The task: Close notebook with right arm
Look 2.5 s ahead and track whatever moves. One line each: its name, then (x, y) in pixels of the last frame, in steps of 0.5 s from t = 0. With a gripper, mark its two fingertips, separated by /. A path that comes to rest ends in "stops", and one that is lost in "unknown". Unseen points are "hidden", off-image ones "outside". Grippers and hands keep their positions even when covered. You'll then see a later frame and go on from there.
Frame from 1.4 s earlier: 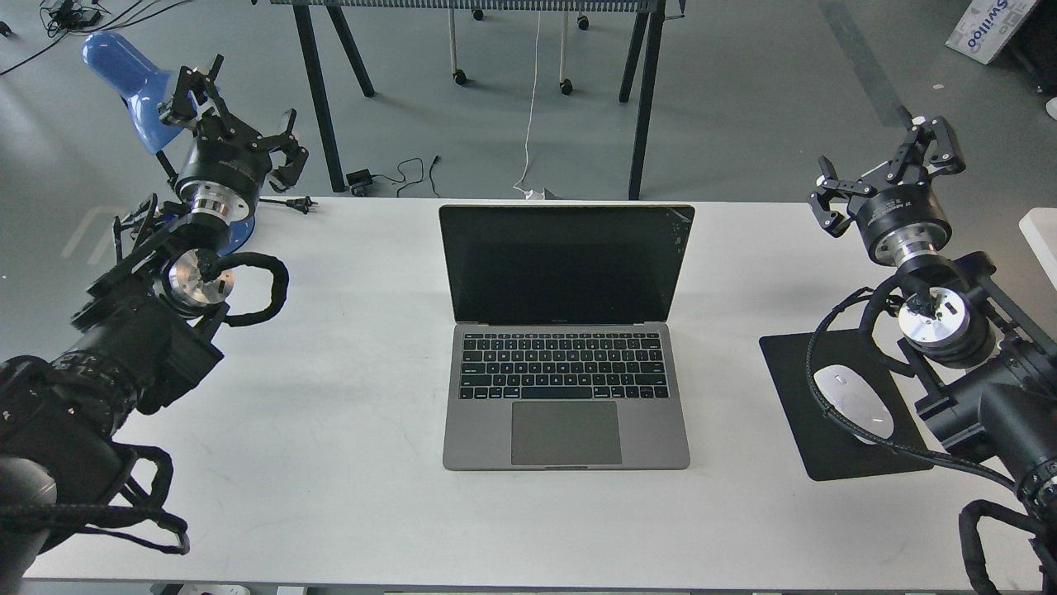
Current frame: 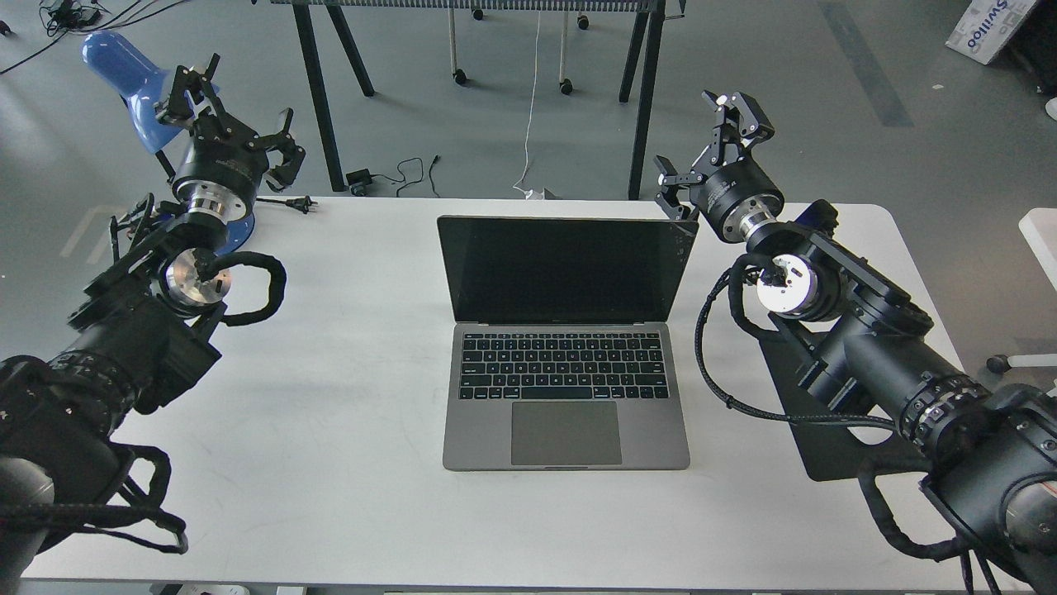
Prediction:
grey laptop: (565, 340) (565, 359) (565, 377) (565, 395) stops
robot's right gripper: (705, 95)/(660, 155) (675, 135)/(634, 198) (656, 209)/(625, 271) (639, 284)/(618, 344) (634, 310)/(617, 370) (636, 322)/(621, 382)

